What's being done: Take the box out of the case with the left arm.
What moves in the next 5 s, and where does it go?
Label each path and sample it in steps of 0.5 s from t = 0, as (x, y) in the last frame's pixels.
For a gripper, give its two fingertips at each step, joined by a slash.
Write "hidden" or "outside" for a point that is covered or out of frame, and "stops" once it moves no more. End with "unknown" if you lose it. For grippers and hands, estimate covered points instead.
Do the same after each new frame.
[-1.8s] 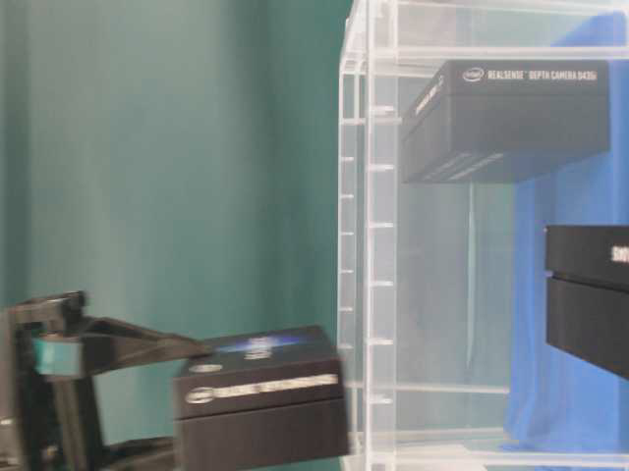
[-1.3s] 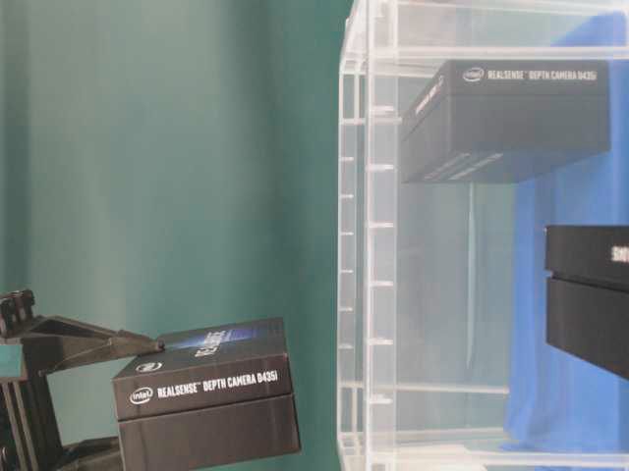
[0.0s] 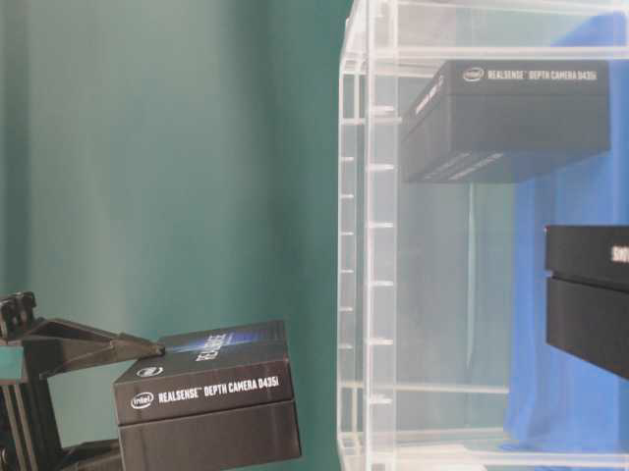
black RealSense camera box: (207, 400) (207, 400) (203, 417) (187, 451) (301, 455) (413, 458) (521, 459) (588, 461) stops
robot's left gripper: (169, 428)/(156, 356) (169, 429)/(156, 357) (159, 440)/(144, 361) outside/(104, 443) outside outside outside outside outside outside/(431, 459) outside/(152, 440)

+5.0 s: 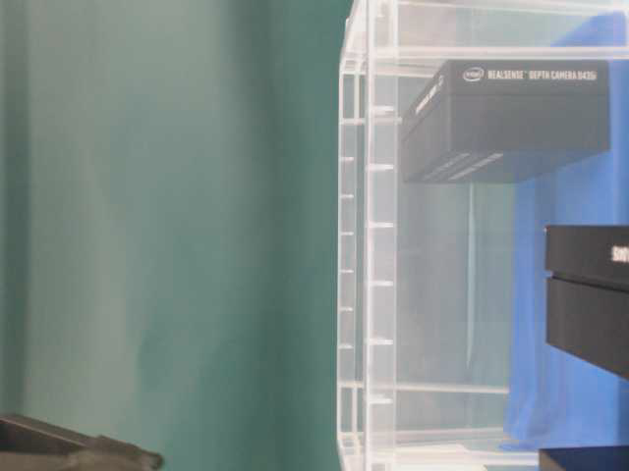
robot's left gripper: outside/(152, 440) outside outside outside outside outside outside outside/(214, 384) (246, 307)/(224, 190) (303, 193)/(278, 72) (317, 175)/(292, 54)

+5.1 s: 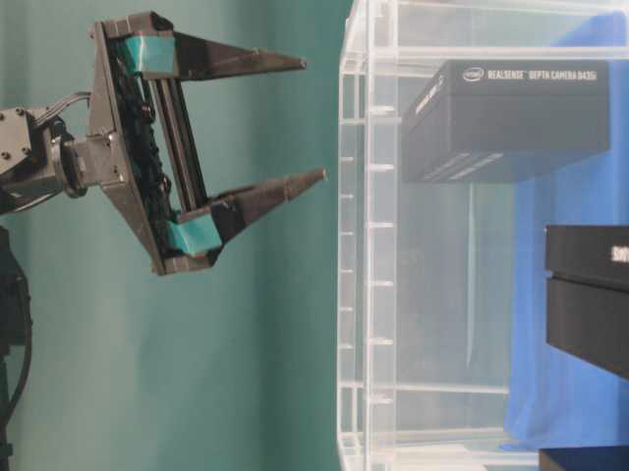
black RealSense camera box: (506, 122) (506, 122) (506, 122) (506, 122) (506, 122) (506, 122) (506, 122) (502, 122) (496, 123) (468, 119) (318, 102)
robot's left gripper: (316, 183)/(294, 62) (317, 194)/(299, 72) (316, 186)/(294, 66) (316, 186)/(294, 67) (369, 192)/(353, 74) (427, 197)/(411, 85) (463, 189)/(447, 78) (463, 168)/(453, 97) (463, 170)/(453, 98) (421, 169)/(412, 97) (289, 154)/(273, 82)

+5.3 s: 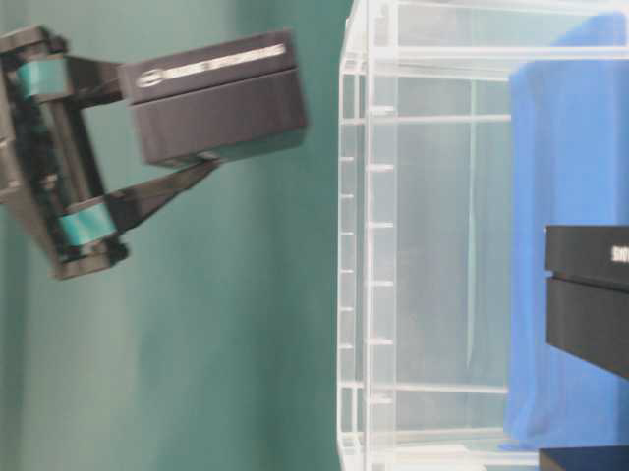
black RealSense camera box: (215, 100) (169, 117) (170, 118) (170, 118) (170, 118) (168, 113) (153, 80) (133, 52) (150, 44) (397, 36) (523, 72)
robot's left gripper: (204, 159)/(183, 88) (169, 173)/(148, 102) (169, 173)/(147, 102) (169, 174)/(147, 102) (169, 173)/(147, 102) (168, 172)/(146, 100) (147, 144)/(121, 58) (99, 105)/outside (129, 115)/outside (320, 115)/outside (567, 145)/(547, 21)

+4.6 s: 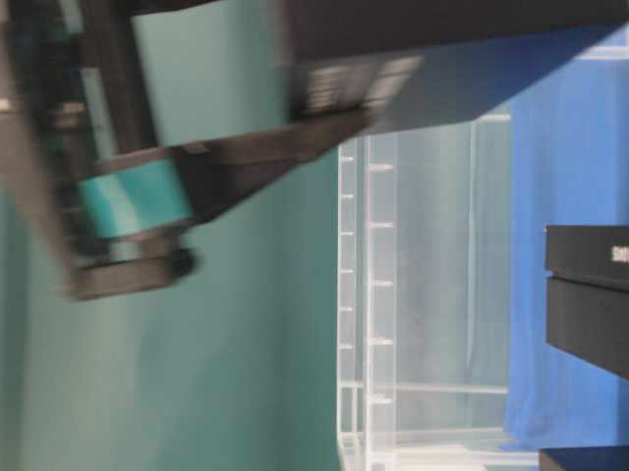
black RealSense camera box: (447, 34) (538, 80) (592, 104) (594, 101) (596, 98) stops
robot's left gripper: (360, 106)/outside (597, 158)/(578, 34) outside outside outside (492, 186)/outside (315, 155)/outside (286, 179)/outside (249, 383)/(206, 203) outside outside

